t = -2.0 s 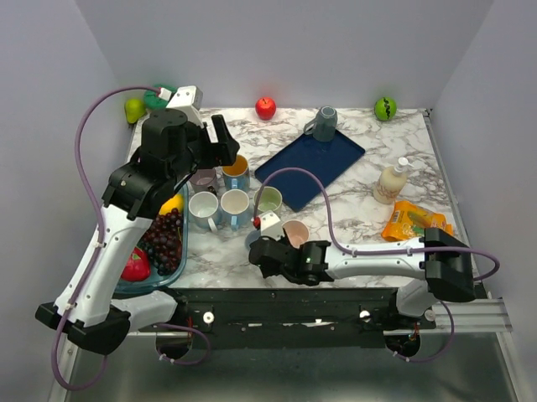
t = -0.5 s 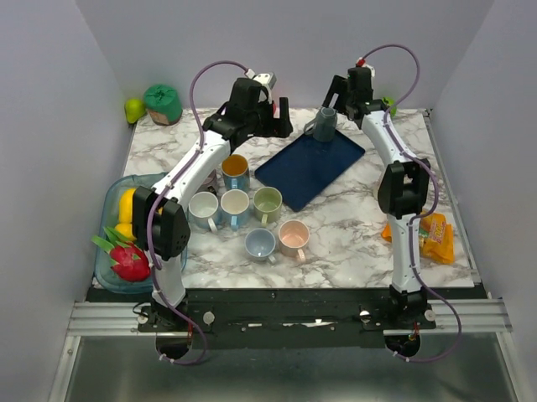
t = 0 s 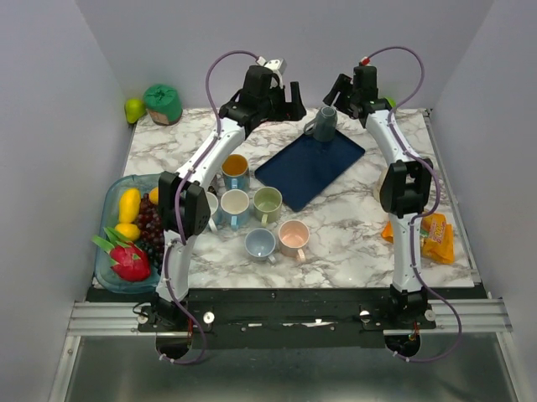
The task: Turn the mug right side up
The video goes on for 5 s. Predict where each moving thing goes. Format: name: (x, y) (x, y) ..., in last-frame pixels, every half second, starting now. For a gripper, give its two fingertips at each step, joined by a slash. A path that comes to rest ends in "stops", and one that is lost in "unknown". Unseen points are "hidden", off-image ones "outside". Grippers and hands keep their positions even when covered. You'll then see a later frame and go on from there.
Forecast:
grey-blue mug with cream interior: (324, 125) (324, 125) (324, 125) (324, 125) (324, 125) (327, 127) (333, 131) (337, 134) stops
robot's left gripper: (282, 112)/(304, 112) (284, 104)/(305, 103) (294, 105)/(305, 99) (301, 108)/(307, 101) (303, 113)/(306, 108) (317, 120)/(320, 115) (317, 139)/(321, 136) (329, 139)/(332, 139) (322, 141)/(338, 145) (322, 138)/(341, 145) (329, 136)/(344, 138)
robot's right gripper: (325, 101)/(340, 109) (329, 107)/(335, 111) (336, 109)/(337, 110) (343, 108)/(344, 109) (355, 101)/(355, 101) (356, 105)/(357, 105) (357, 114)/(357, 115) (362, 119)/(363, 119) (365, 124)/(368, 126) (366, 127)/(369, 129) (368, 128)/(372, 131)

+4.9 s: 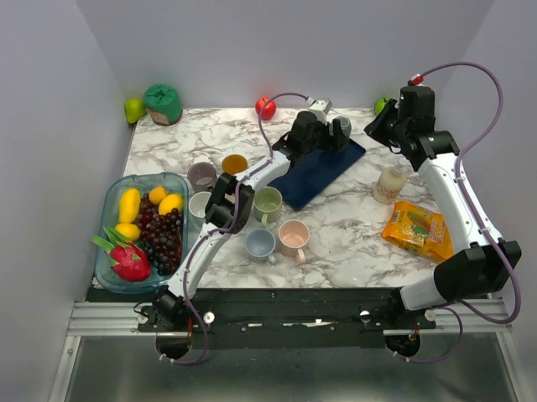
grey-blue mug with cream interior: (339, 134) (340, 133) (341, 134) (329, 136) (314, 145) (304, 165) (302, 177) (306, 178) (307, 176) stops
robot's left gripper: (329, 136)/(345, 139) (324, 140)/(340, 140) (329, 145)/(339, 145) (336, 148)/(337, 148) (324, 157)/(325, 157) (312, 185)/(312, 185) (305, 189)/(314, 188) (305, 181)/(329, 181) (298, 190)/(314, 190) (299, 187)/(309, 186) (302, 182)/(309, 181)
robot's right gripper: (367, 129)/(371, 131) (369, 130)/(373, 132) (370, 130)/(374, 133) (370, 130)/(374, 132) (372, 139)/(375, 141) (372, 154)/(375, 156) (374, 164)/(377, 166) (373, 168)/(377, 170) stops

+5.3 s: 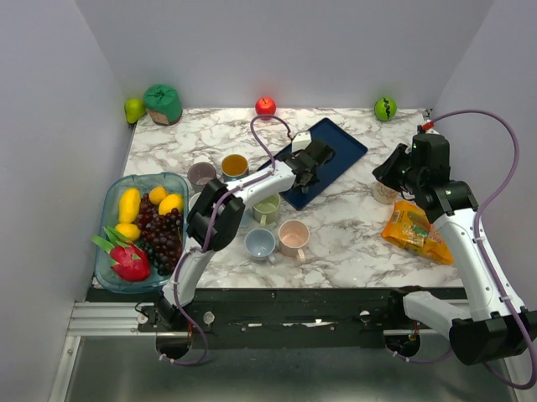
grey-blue mug with cream interior: (305, 172) (303, 168) (324, 131) (351, 86) (361, 53) (361, 48) (362, 47) (362, 48) (353, 54) (291, 104) (250, 202)
robot's left gripper: (304, 181)/(306, 180) (304, 178)/(305, 178) (324, 145)/(325, 145) (350, 105)/(351, 105) (357, 77)/(358, 78) (354, 75)/(354, 76) (355, 75)/(355, 76) (357, 76)/(357, 76) (335, 94)/(341, 99) (221, 96)/(251, 95) (119, 133)/(154, 119)
robot's right gripper: (376, 171)/(380, 173) (376, 171)/(380, 173) (357, 159)/(375, 166) (351, 136)/(361, 141) (359, 106)/(364, 105) (365, 96)/(361, 90) (363, 94)/(360, 90) (361, 85)/(361, 85) (357, 86)/(357, 86) (297, 136)/(298, 136) (270, 220)/(270, 219)

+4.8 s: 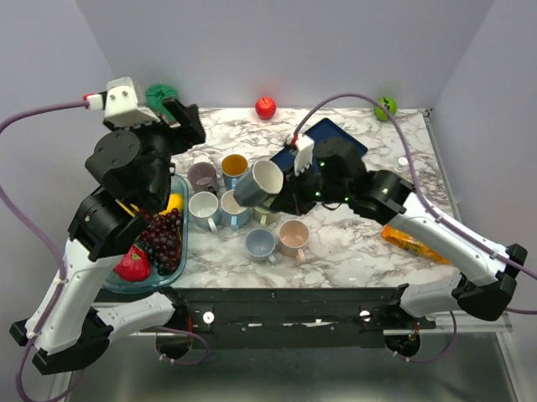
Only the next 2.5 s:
grey-blue mug with cream interior: (259, 184) (240, 224) (222, 239) (218, 246) stops
robot's left gripper: (162, 113)/(196, 104) (107, 147)/(143, 132) (115, 152)/(154, 140) (126, 152)/(166, 147) (131, 151)/(170, 148) (127, 166)/(165, 164)
robot's right gripper: (274, 202)/(275, 202) (257, 238)/(257, 237) (241, 249)/(242, 248) (233, 260)/(235, 257) (227, 252)/(245, 231) (305, 188)/(336, 184)

